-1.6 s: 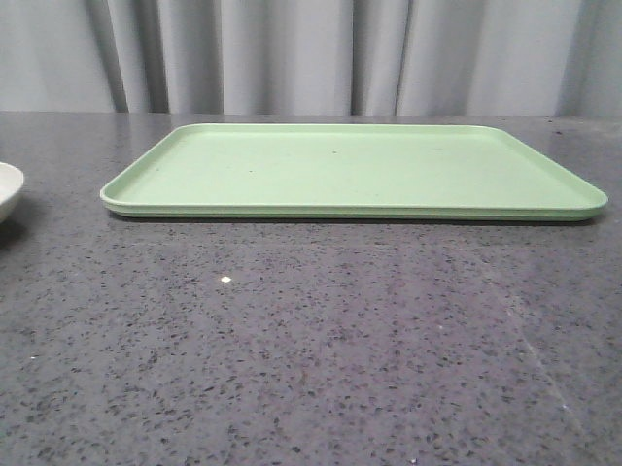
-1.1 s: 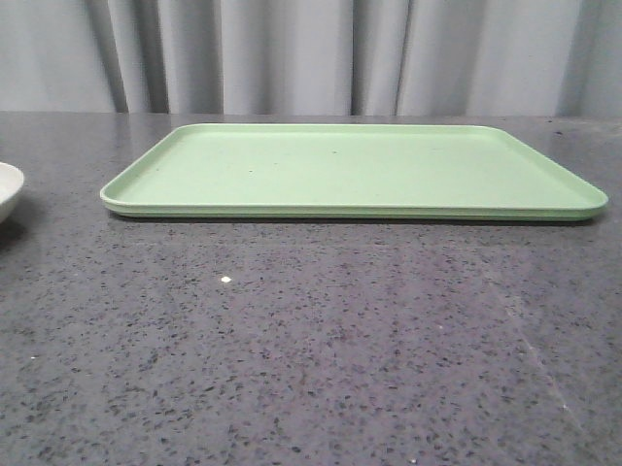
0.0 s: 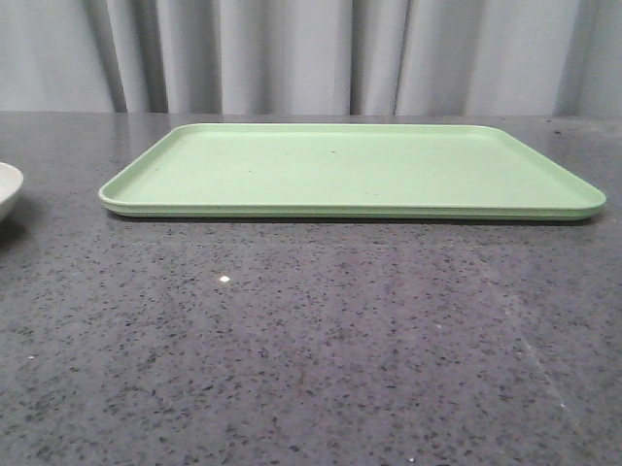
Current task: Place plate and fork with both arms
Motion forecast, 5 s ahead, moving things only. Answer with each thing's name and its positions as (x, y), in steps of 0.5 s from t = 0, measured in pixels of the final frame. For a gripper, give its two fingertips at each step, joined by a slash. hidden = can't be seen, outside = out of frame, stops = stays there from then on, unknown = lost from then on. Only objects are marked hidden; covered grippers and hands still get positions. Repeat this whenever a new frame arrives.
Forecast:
pale pink plate: (9, 191) (9, 191) (9, 191) (9, 191) (9, 191) (9, 191) (9, 191) (9, 191) (10, 191) (19, 190) (27, 188)

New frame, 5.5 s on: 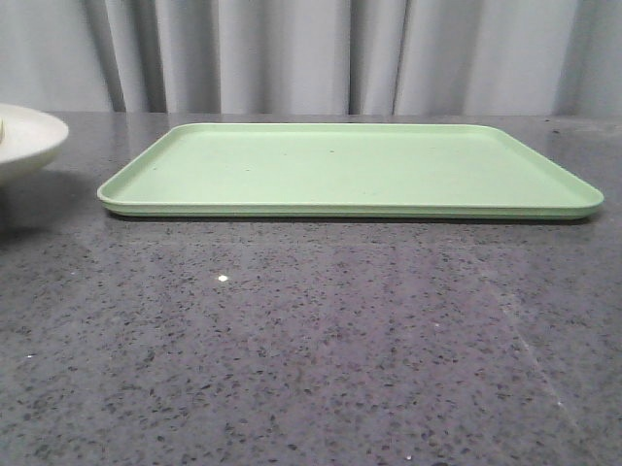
pale pink plate: (28, 143) (39, 42) (148, 72) (256, 102) (321, 126) (320, 142) (319, 150) (319, 153) stops
yellow fork: (1, 129) (13, 32) (142, 64) (271, 96) (347, 122) (346, 138) (346, 146) (345, 150) stops
light blue spoon: hidden hidden hidden hidden (309, 122) (309, 138) (309, 146) (309, 149) stops
robot's left gripper: outside outside outside (182, 98)/(184, 97) (231, 146)/(233, 145) (228, 145)/(231, 144) (228, 158)/(231, 157) (229, 159)/(232, 157) (214, 167)/(246, 147) (157, 95)/(191, 71) outside

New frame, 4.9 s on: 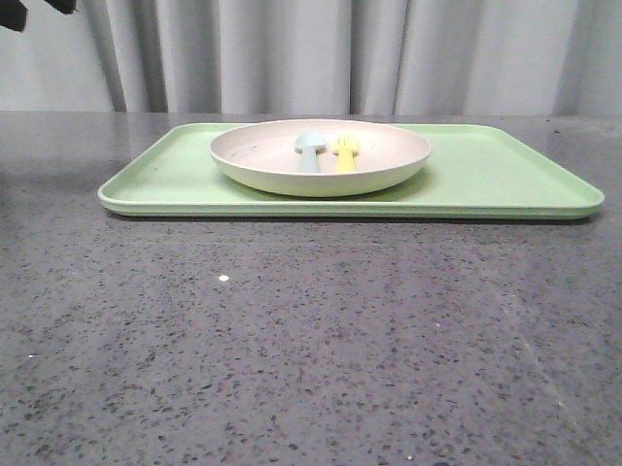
robot's left gripper: (28, 21)/(68, 5) outside outside outside stops
robot's right gripper: outside outside outside outside outside outside (339, 41)/(404, 42) (319, 122)/(379, 119) (321, 139)/(379, 135) (324, 162)/(381, 158) (324, 164)/(381, 160)

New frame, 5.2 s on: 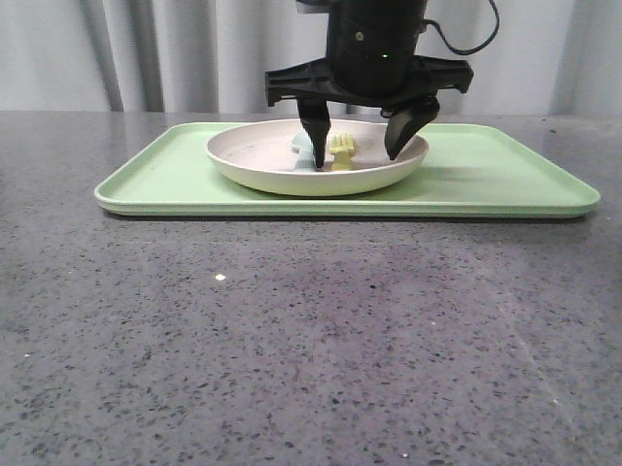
yellow fork: (344, 153) (351, 153) (356, 153) (361, 153) (389, 142) (453, 114) (517, 85) (509, 90) (482, 117) (466, 143) (466, 157)
robot's right gripper: (325, 164)/(380, 160) (336, 164)/(369, 162) (344, 165)/(364, 163) (349, 165)/(359, 164) (350, 163)/(359, 162) (381, 72)/(391, 72) (502, 64)/(512, 65) (487, 105)/(497, 109) (443, 119)/(451, 124) (441, 145)/(448, 149) (439, 166)/(447, 170)

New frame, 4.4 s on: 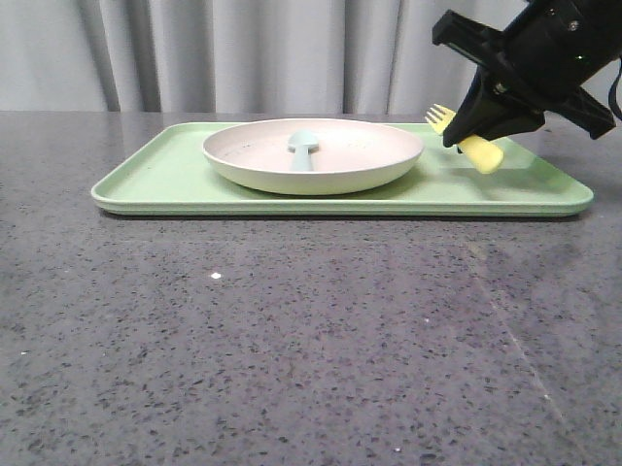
yellow fork: (466, 140) (466, 154) (466, 162) (466, 162) (465, 163) (462, 168) (461, 174) stops
robot's right gripper: (440, 147)/(447, 151) (440, 160)/(447, 164) (439, 169)/(446, 173) (439, 169)/(446, 173) (438, 169)/(447, 174) (434, 166)/(450, 175) (428, 152)/(459, 170) outside/(530, 3) outside outside outside

